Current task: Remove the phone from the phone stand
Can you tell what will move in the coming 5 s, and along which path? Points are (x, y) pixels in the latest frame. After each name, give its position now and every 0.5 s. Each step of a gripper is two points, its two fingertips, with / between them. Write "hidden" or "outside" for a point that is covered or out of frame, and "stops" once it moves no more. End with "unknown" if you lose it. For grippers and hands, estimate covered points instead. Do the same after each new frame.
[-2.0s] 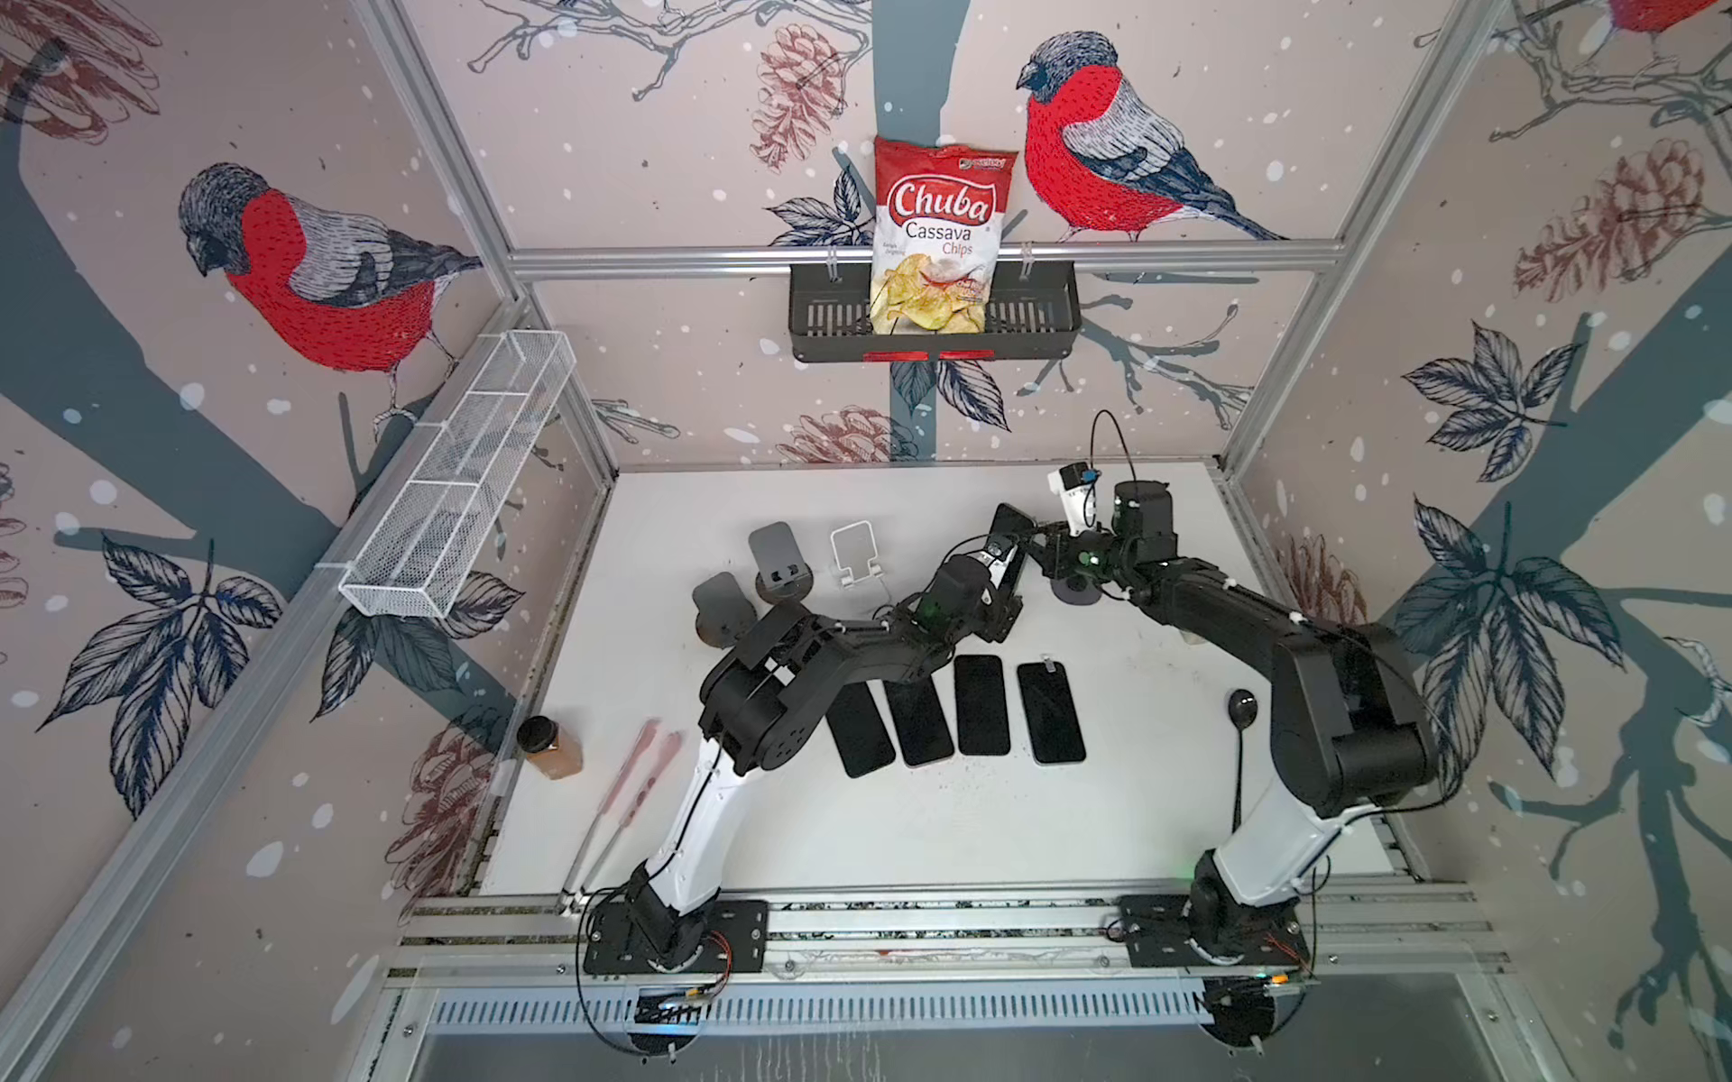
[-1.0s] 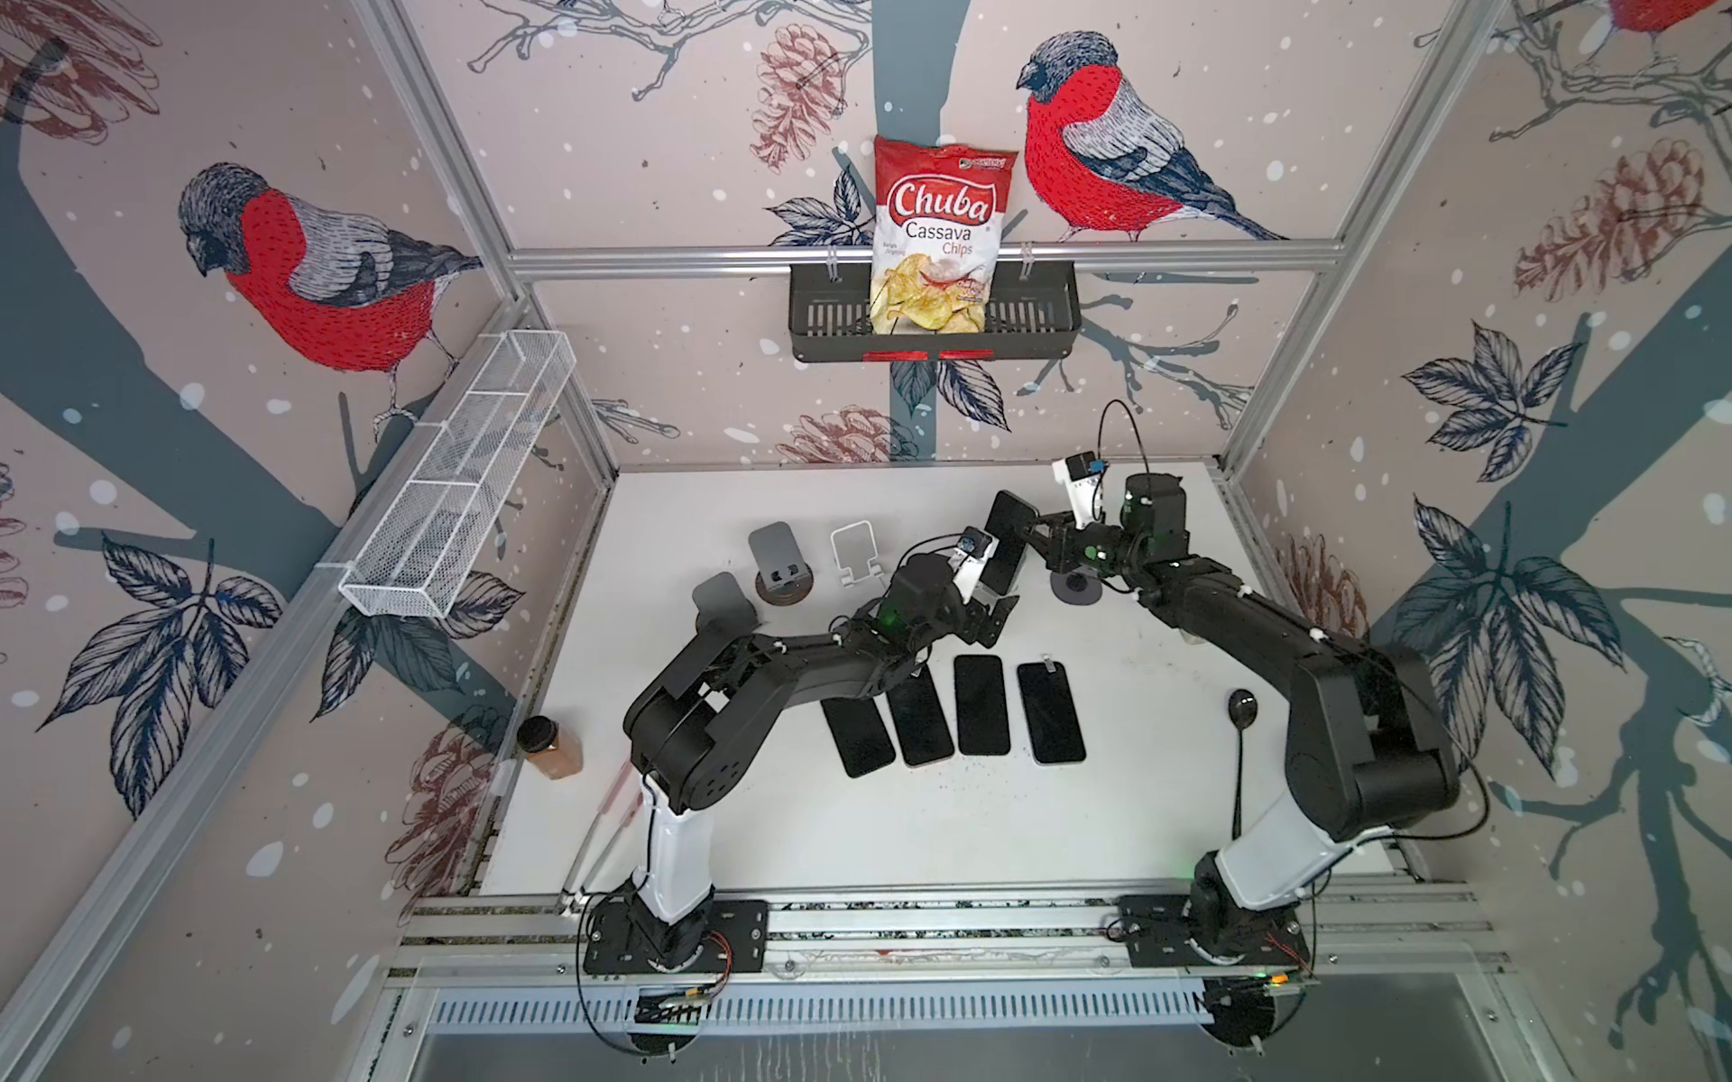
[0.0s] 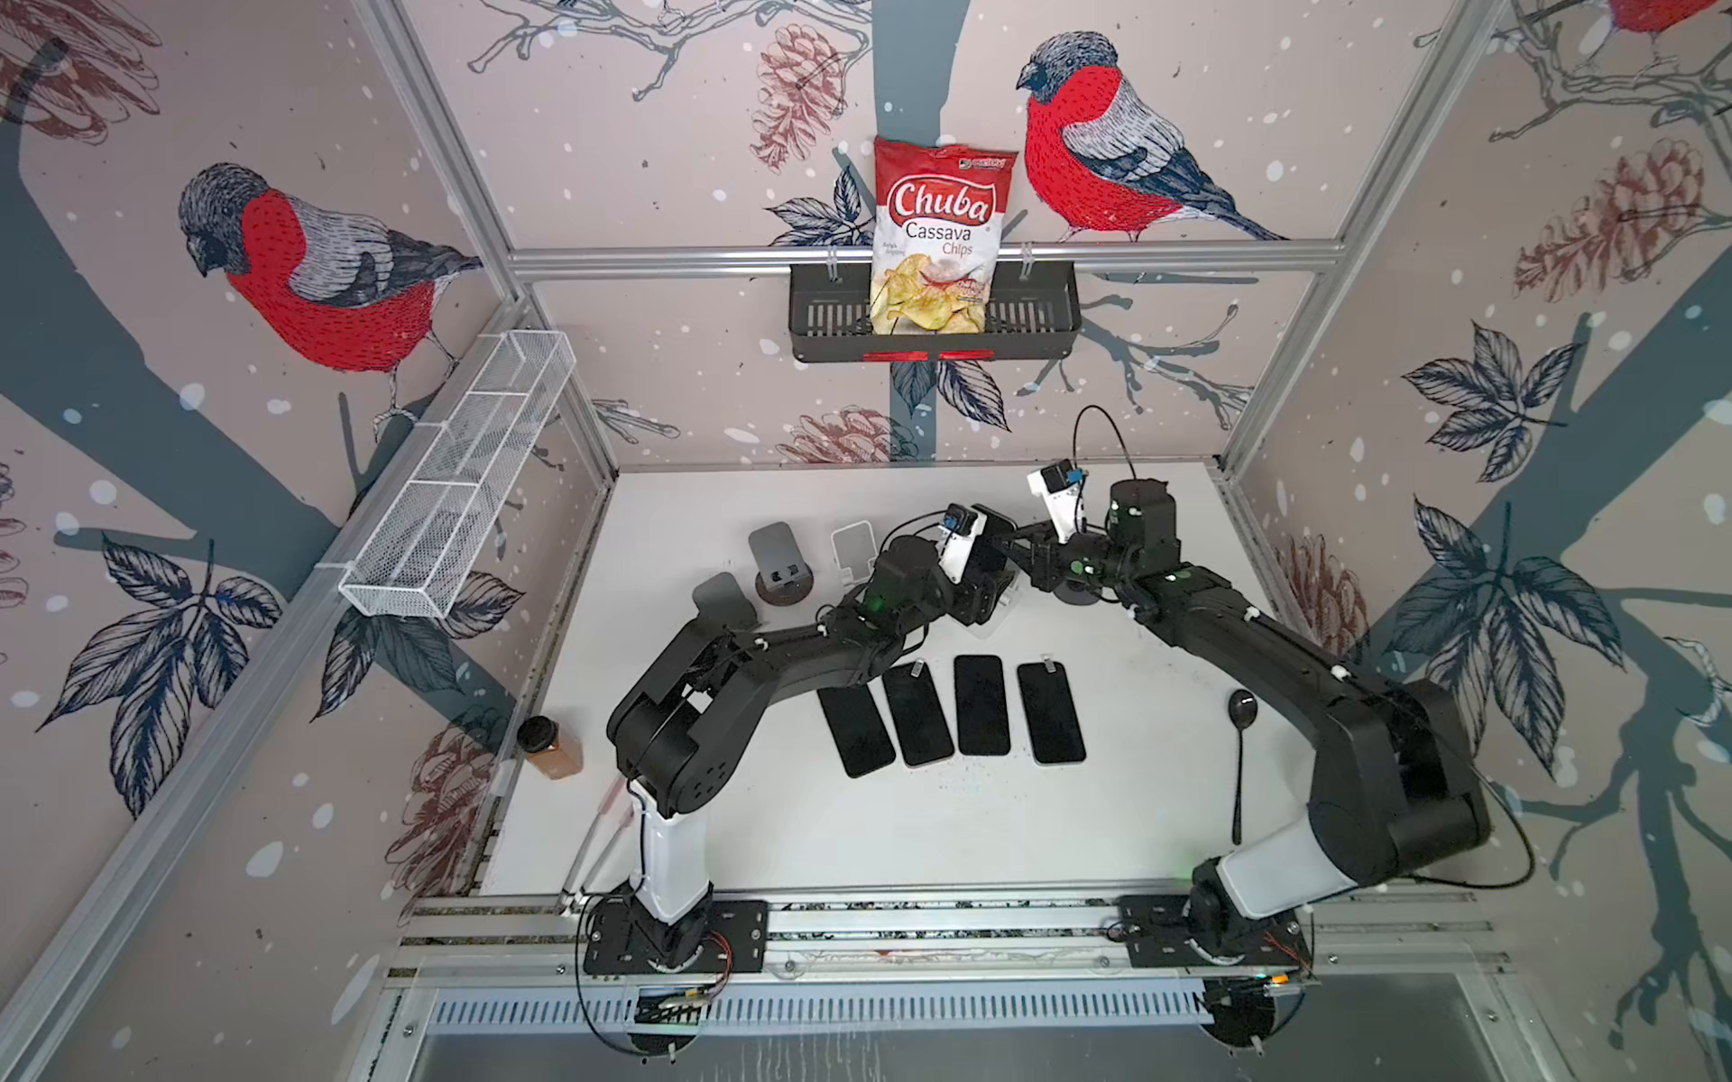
black phone: (985, 563) (982, 566) (982, 567) (966, 574) (939, 585) (888, 617) (836, 648) (810, 678) (800, 700) (796, 714) (796, 720)
robot's left gripper: (972, 550)/(1011, 573) (973, 550)/(1013, 573) (970, 559)/(1010, 581) (951, 570)/(992, 591) (916, 583)/(961, 597) (855, 626)/(903, 632) (805, 670)/(854, 666) (784, 692)/(833, 683) (774, 711)/(823, 698) (766, 735)/(814, 720) (769, 732)/(816, 715)
robot's right gripper: (993, 541)/(998, 538) (994, 541)/(999, 538) (986, 544)/(1005, 534) (1020, 502)/(1071, 495) (1035, 503)/(1091, 501) (1031, 509)/(1086, 507) (1028, 511)/(1082, 508) (1028, 513)/(1082, 510) stops

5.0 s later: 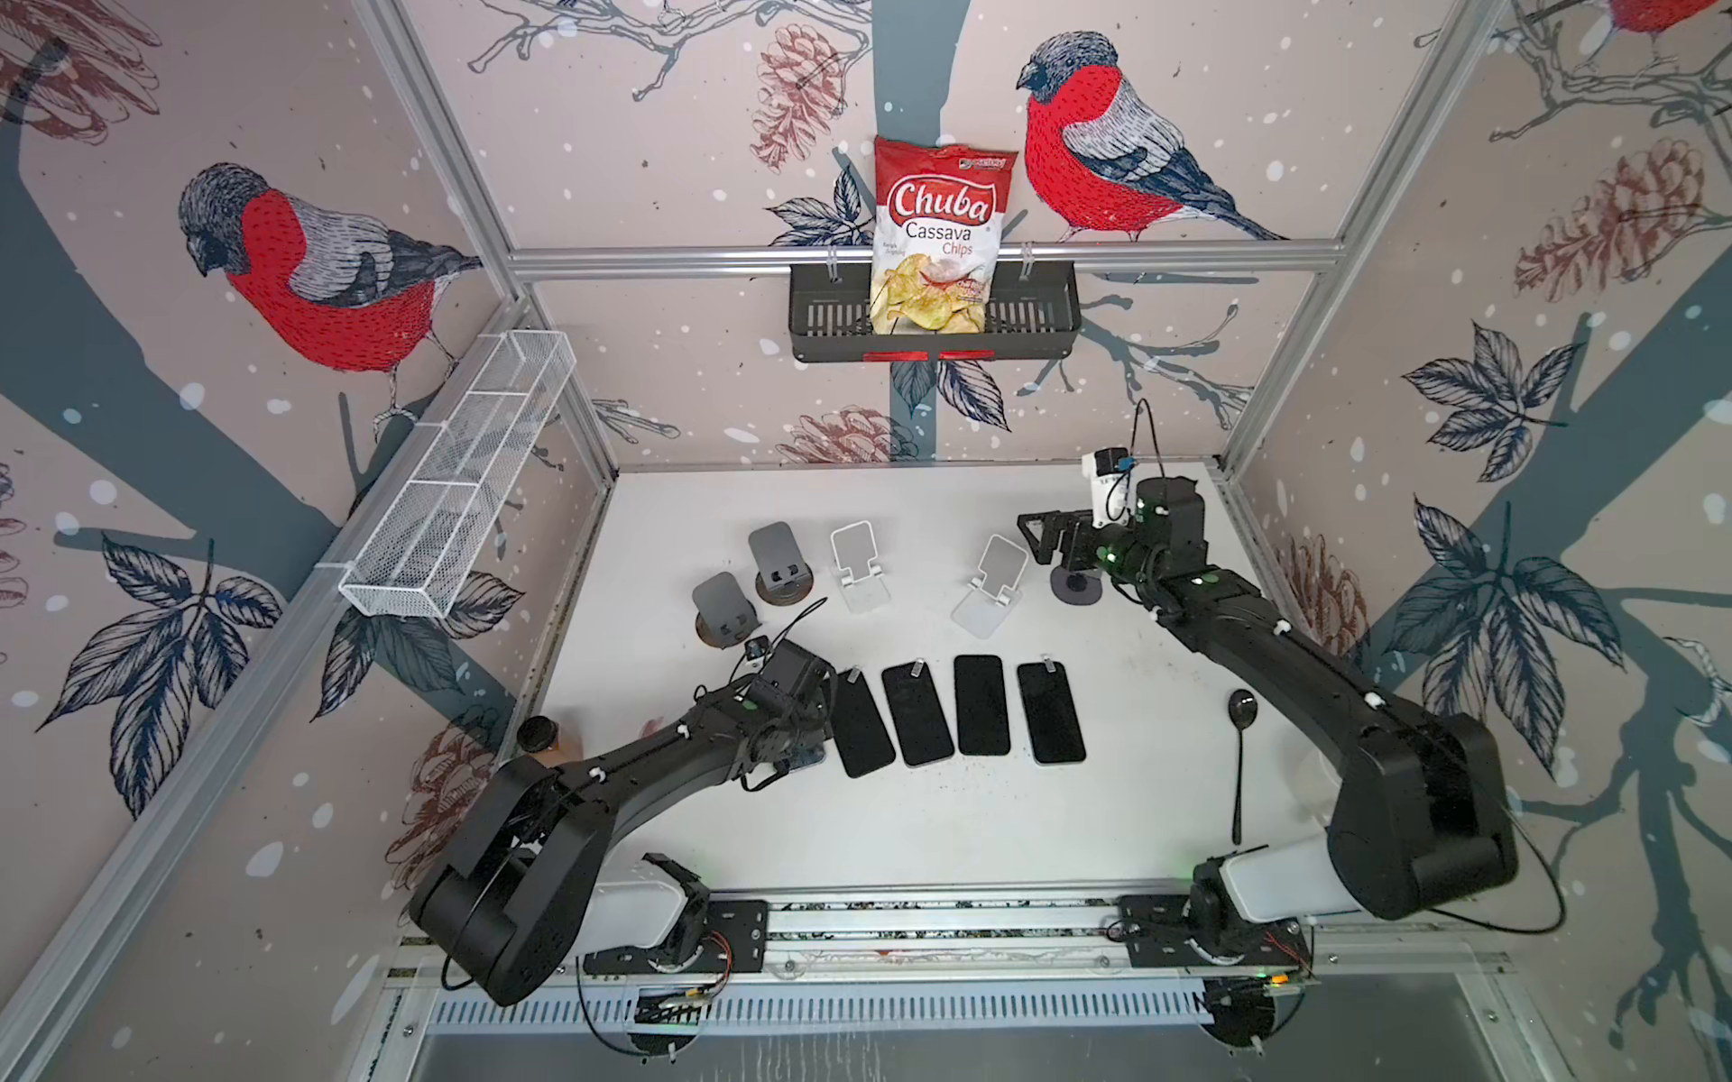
robot's left gripper: (769, 732)/(817, 715) (770, 734)/(817, 718) (770, 733)/(818, 718) (770, 731)/(817, 716) (769, 733)/(816, 718) (769, 732)/(816, 717) (771, 733)/(818, 719) (769, 734)/(822, 718) (770, 731)/(827, 714) (758, 715)/(823, 694) (732, 638)/(801, 620)
robot's right gripper: (1019, 520)/(1071, 516) (1017, 521)/(1069, 517) (1018, 520)/(1070, 515) (1019, 519)/(1071, 514) (1020, 519)/(1073, 514) (1021, 519)/(1073, 514) (1021, 520)/(1074, 515) (1021, 521)/(1074, 516) (1021, 521)/(1074, 516) (1029, 515)/(1084, 515) (1076, 524)/(1136, 534)

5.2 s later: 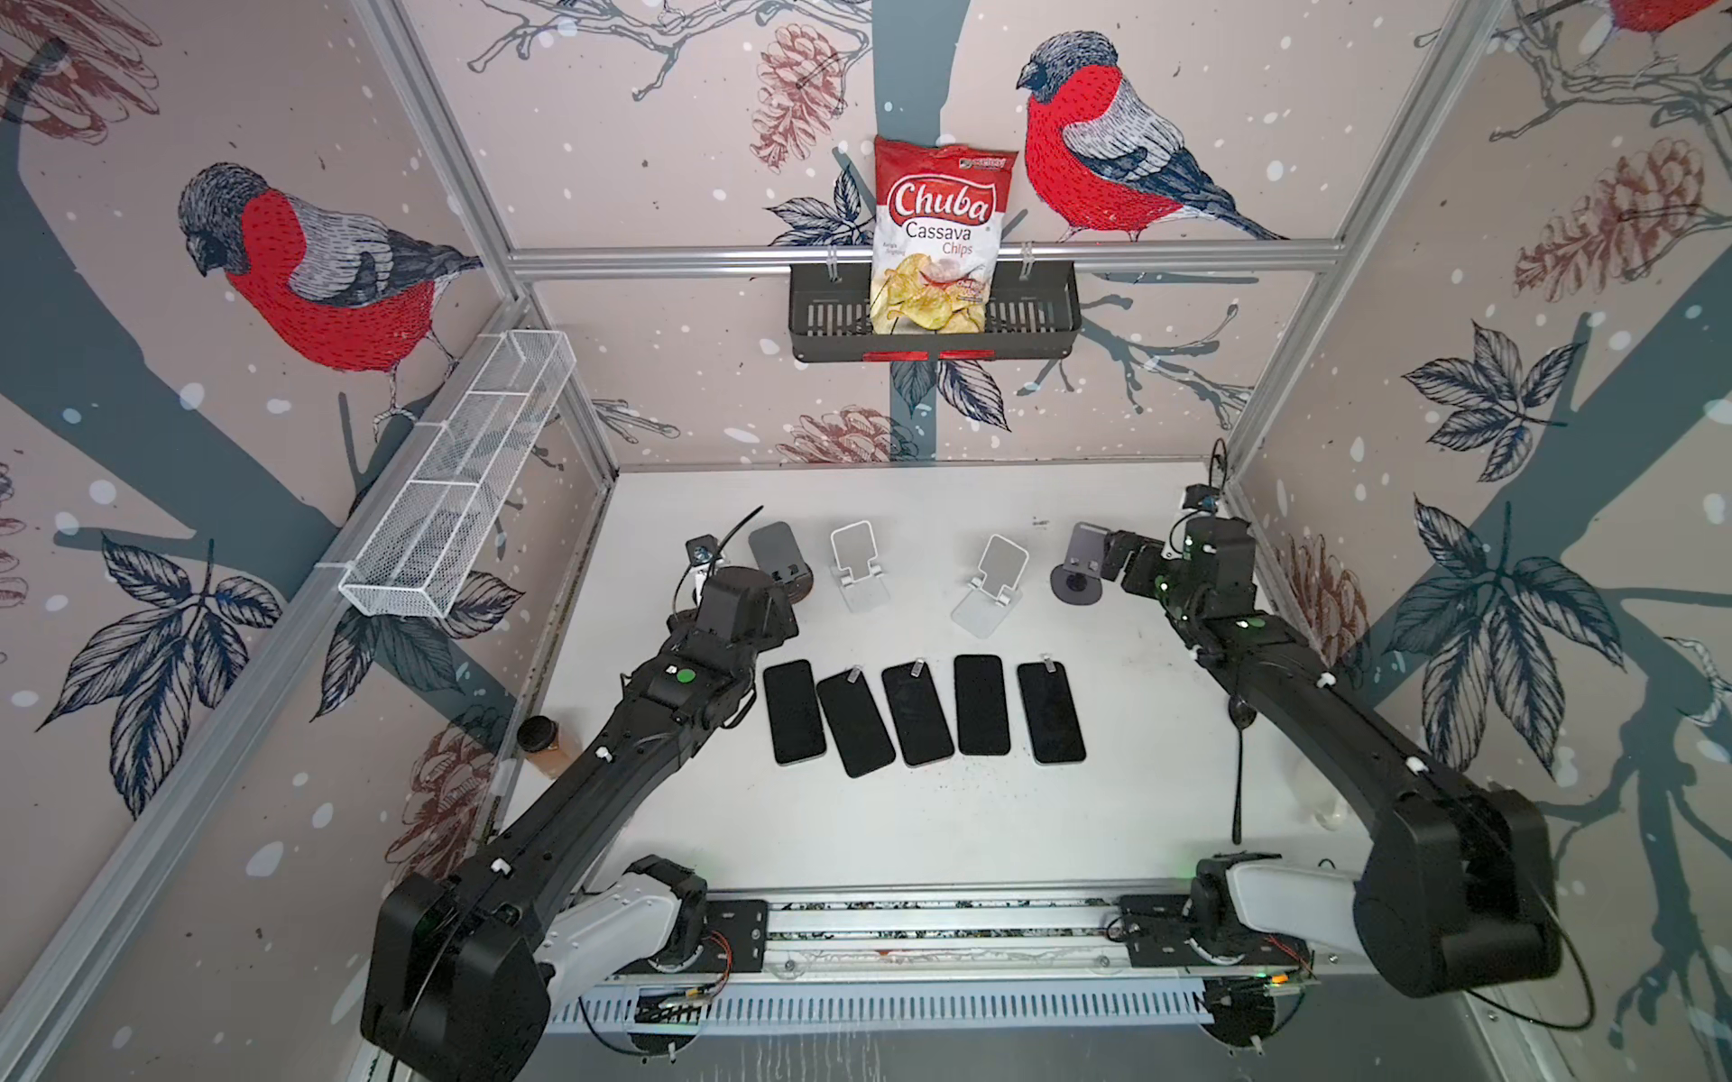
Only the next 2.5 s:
robot's left gripper: (703, 612)/(771, 591) (629, 609)/(695, 578) (628, 624)/(693, 597) (640, 630)/(707, 607) (641, 612)/(706, 592) unknown
robot's right gripper: (1109, 539)/(1173, 555) (1156, 572)/(1225, 594) (1146, 611)/(1214, 627) (1155, 599)/(1223, 617) (1156, 598)/(1224, 616) unknown

